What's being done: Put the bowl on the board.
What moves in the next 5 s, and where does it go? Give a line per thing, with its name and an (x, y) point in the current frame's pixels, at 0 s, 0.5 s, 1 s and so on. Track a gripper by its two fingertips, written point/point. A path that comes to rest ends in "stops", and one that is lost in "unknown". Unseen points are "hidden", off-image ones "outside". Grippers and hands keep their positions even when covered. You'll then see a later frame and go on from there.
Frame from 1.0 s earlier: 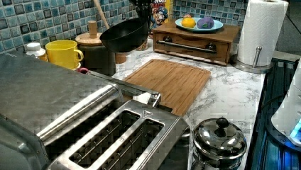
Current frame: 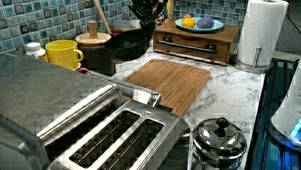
black bowl: (127, 46) (152, 54) (169, 60) (172, 61) (174, 62) stops
black robot gripper: (146, 41)/(149, 41) (169, 48)/(172, 49) (185, 54)/(188, 54) (188, 57)/(192, 57) (185, 56)/(195, 56) (184, 56)/(196, 56) stops

